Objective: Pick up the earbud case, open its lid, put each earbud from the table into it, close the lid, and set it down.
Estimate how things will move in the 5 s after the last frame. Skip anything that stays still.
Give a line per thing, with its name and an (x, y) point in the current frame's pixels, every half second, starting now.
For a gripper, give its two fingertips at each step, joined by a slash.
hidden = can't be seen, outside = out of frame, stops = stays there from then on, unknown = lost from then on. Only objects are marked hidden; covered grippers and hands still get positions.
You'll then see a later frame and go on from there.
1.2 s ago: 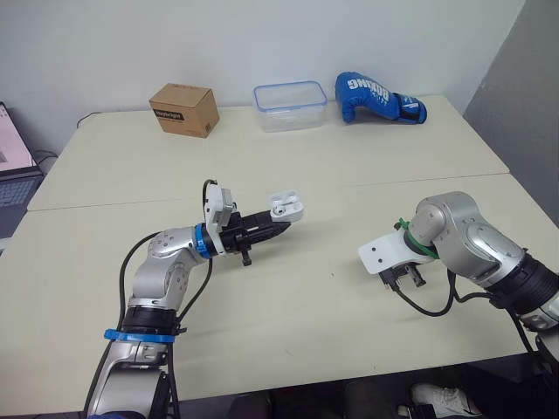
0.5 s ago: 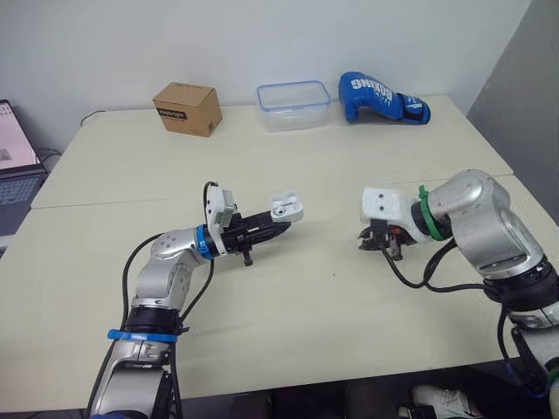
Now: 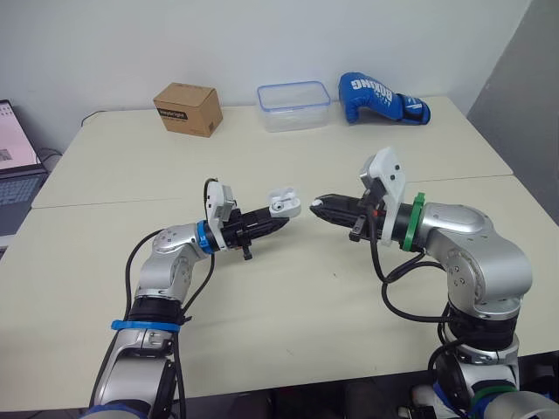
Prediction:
white earbud case: (285, 203) (286, 204) (287, 203) (287, 202) (287, 201) (287, 199) (286, 204) (287, 212) (285, 214) (285, 221) (280, 216)
white earbud: (317, 203) (302, 183) (296, 186) (298, 187) (296, 190) (295, 197) hidden (295, 210) (293, 212) hidden hidden
left gripper: (289, 219)/(283, 209) (289, 219)/(284, 210) (292, 218)/(286, 209) (292, 218)/(286, 209) (292, 218)/(286, 208) (291, 216)/(286, 206) (291, 219)/(285, 210) (291, 227)/(285, 218) (289, 230)/(284, 221) (288, 234)/(283, 223) (284, 227)/(279, 218)
right gripper: (309, 208)/(314, 200) (294, 188)/(301, 180) (289, 191)/(296, 182) (291, 191)/(298, 182) (289, 195)/(296, 186) (283, 205)/(304, 181) (288, 194)/(308, 169) (306, 182)/(308, 178) (291, 199)/(293, 195) (286, 206)/(288, 203) (321, 201)/(323, 197)

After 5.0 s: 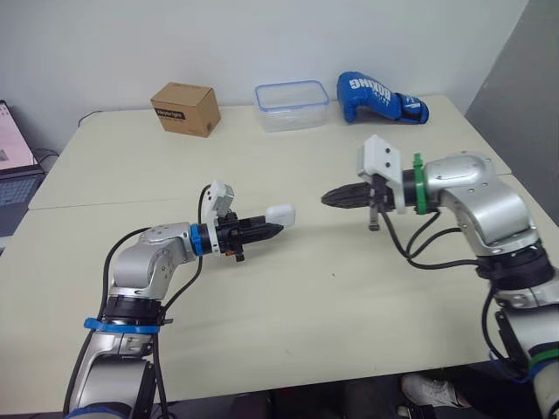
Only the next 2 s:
white earbud case: (280, 216) (286, 232) (288, 241) stops
left gripper: (284, 227)/(279, 218) (289, 241)/(285, 234) (282, 255)/(276, 249) (256, 269)/(245, 262) (230, 283)/(214, 275)
right gripper: (321, 201)/(323, 197) (330, 216)/(331, 213) (337, 232)/(337, 229) (339, 250)/(340, 247) (342, 268)/(343, 264)

